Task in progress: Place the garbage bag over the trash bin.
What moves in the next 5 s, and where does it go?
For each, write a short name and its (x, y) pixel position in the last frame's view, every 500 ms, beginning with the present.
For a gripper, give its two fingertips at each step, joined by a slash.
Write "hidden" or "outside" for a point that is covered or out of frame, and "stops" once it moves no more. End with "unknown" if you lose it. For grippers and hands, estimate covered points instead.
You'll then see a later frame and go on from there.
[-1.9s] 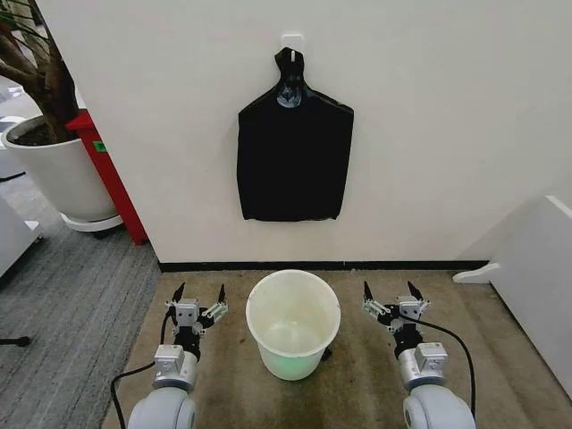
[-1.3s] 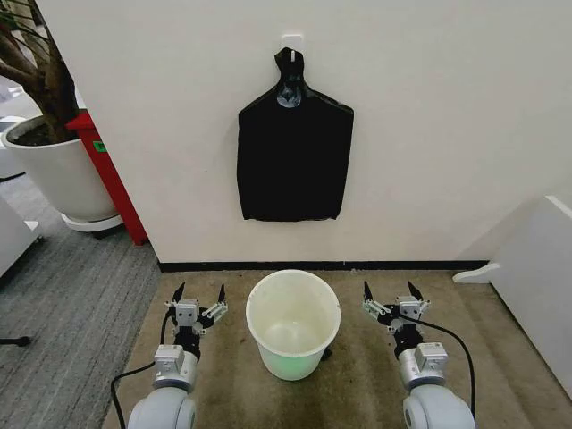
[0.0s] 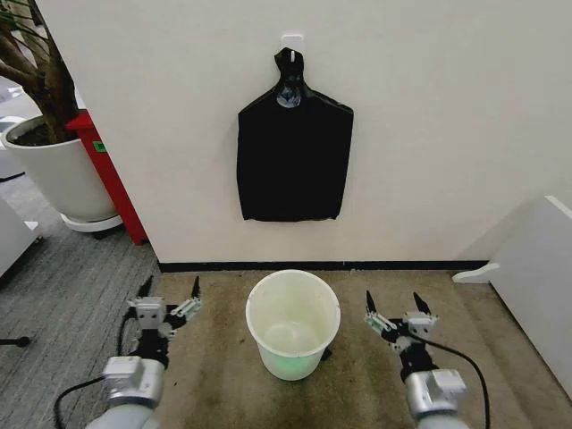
robot's left gripper: (149, 278)/(193, 278) (140, 273)/(189, 278) (139, 276)/(187, 281) (130, 273)/(179, 277) (126, 287)/(176, 290) (126, 283)/(176, 286) (123, 277)/(172, 277) (123, 292)/(172, 295) (119, 297)/(169, 298) stops
robot's right gripper: (411, 293)/(371, 293) (440, 305)/(392, 301) (434, 285)/(389, 281) (429, 277)/(386, 273) (425, 260)/(383, 261) (426, 266)/(384, 266) (394, 221)/(370, 211) (319, 135)/(315, 101) (297, 116)/(289, 82) (294, 100)/(289, 82) (290, 92)/(290, 92)

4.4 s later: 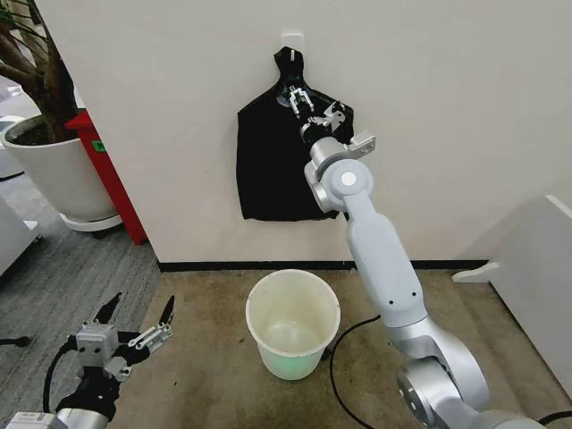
black garbage bag: (293, 152) (293, 152) (291, 153) (292, 157) (294, 161) (296, 165) (296, 162) stops
robot's left gripper: (119, 296)/(169, 298) (117, 296)/(168, 298) (118, 295)/(168, 296) (123, 290)/(173, 292) (127, 288)/(177, 291) (128, 286)/(178, 290) (156, 247)/(201, 258) (215, 166)/(251, 174) (265, 153)/(303, 163) (278, 151)/(317, 159) (270, 154)/(307, 161)
robot's right gripper: (296, 105)/(290, 84) (290, 92)/(289, 89) (293, 122)/(293, 121) (307, 202)/(307, 202) (316, 247)/(315, 247) (308, 265)/(308, 265) (315, 222)/(315, 222) (311, 227)/(311, 227) (313, 232)/(313, 232) (314, 236)/(314, 236) (315, 238)/(315, 238)

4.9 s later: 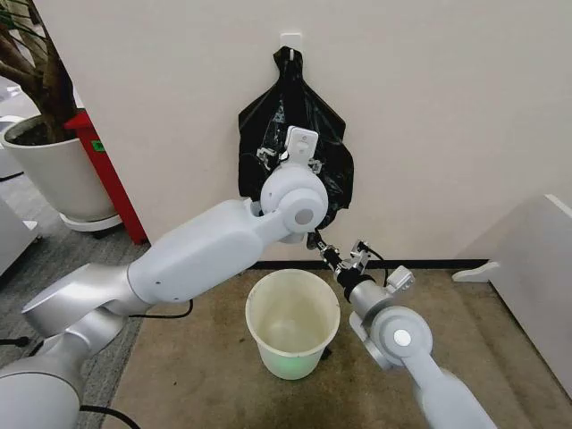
robot's left gripper: (269, 152)/(307, 159) (251, 153)/(288, 159) (250, 154)/(280, 158) (265, 157)/(274, 158) (280, 146)/(280, 146) (279, 138)/(280, 138) (267, 140)/(267, 140) (270, 140)/(270, 140) (271, 138)/(271, 138) (268, 131)/(268, 131) (255, 130)/(255, 130)
robot's right gripper: (315, 238)/(315, 237) (321, 237)/(321, 237) (323, 236)/(323, 236) (326, 236)/(326, 236) (336, 240)/(330, 237) (362, 239)/(336, 236) (378, 192)/(346, 188) (334, 158)/(302, 149) (331, 158)/(301, 151) (335, 160)/(322, 157) (331, 152)/(331, 152)

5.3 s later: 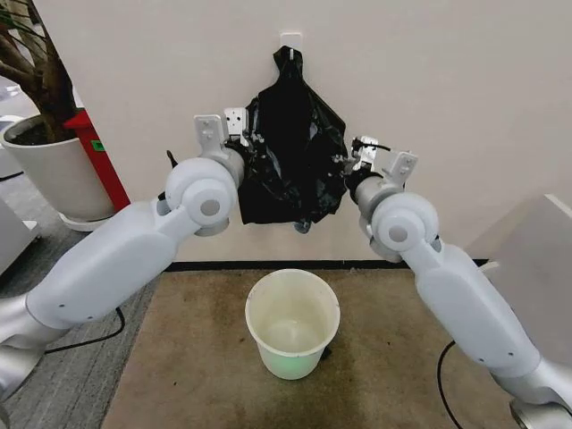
black garbage bag: (291, 158) (294, 184) (299, 204) (305, 235) (301, 261) (301, 251) (307, 235) (297, 275) (288, 275) (280, 267) (269, 266)
robot's left gripper: (256, 136)/(257, 136) (251, 191)/(251, 191) (262, 164)/(262, 164) (256, 224)/(256, 224) (254, 254)/(254, 254) (248, 245)/(248, 245) (251, 222)/(251, 222) (264, 267)/(264, 267) (255, 251)/(255, 251) (233, 252)/(233, 252) (223, 238)/(223, 238)
robot's right gripper: (331, 155)/(331, 155) (335, 195)/(335, 195) (342, 175)/(342, 175) (345, 213)/(345, 213) (335, 233)/(335, 233) (337, 215)/(337, 215) (350, 204)/(350, 204) (319, 241)/(319, 241) (307, 257)/(307, 257) (304, 253)/(304, 253) (279, 245)/(279, 245)

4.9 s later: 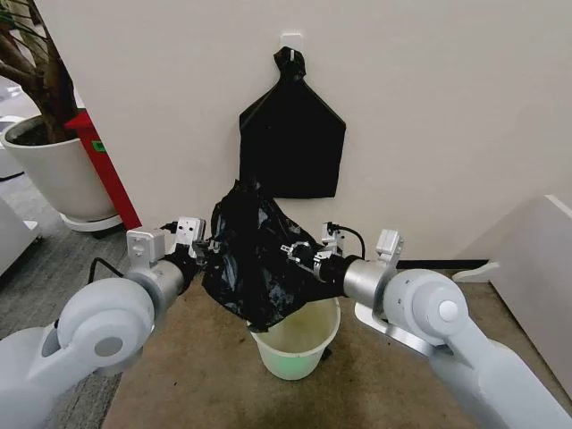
black garbage bag: (265, 261) (282, 284) (285, 268) (288, 252) (289, 252) (288, 262) (286, 273) (286, 283) (286, 293) stops
robot's left gripper: (223, 237)/(223, 237) (236, 272)/(236, 272) (244, 261)/(244, 261) (242, 225)/(242, 225) (229, 235)/(229, 235) (246, 251)/(246, 251) (237, 262)/(237, 262) (232, 261)/(232, 262) (267, 273)/(267, 273) (263, 285)/(263, 285) (234, 259)/(234, 259)
robot's right gripper: (277, 244)/(277, 244) (309, 274)/(309, 274) (299, 278)/(299, 278) (319, 243)/(319, 243) (360, 216)/(359, 216) (299, 225)/(299, 225) (290, 236)/(290, 236) (295, 256)/(295, 256) (295, 288)/(295, 288) (306, 301)/(306, 301) (328, 298)/(328, 298)

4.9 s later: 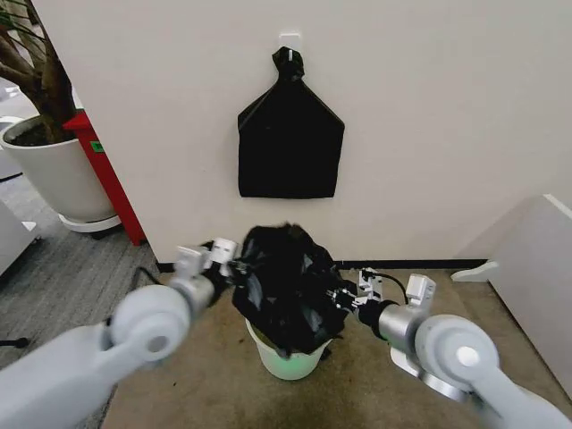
black garbage bag: (288, 290) (287, 328) (291, 332) (293, 330) (294, 324) (293, 320) (294, 321) (292, 318) (292, 320) (294, 322) (298, 322)
robot's left gripper: (253, 259)/(253, 259) (226, 306)/(226, 306) (227, 320)/(227, 320) (237, 307)/(237, 307) (243, 302)/(243, 302) (240, 307)/(240, 307) (245, 314)/(245, 314) (244, 313)/(244, 313) (232, 309)/(244, 312) (220, 315)/(249, 321) (216, 317)/(247, 325)
robot's right gripper: (322, 288)/(322, 288) (342, 330)/(342, 330) (349, 331)/(349, 330) (351, 323)/(350, 323) (346, 308)/(346, 308) (342, 305)/(341, 305) (341, 306)/(341, 306) (340, 303)/(340, 303) (347, 305)/(336, 299) (356, 309)/(334, 298) (361, 308)/(338, 296)

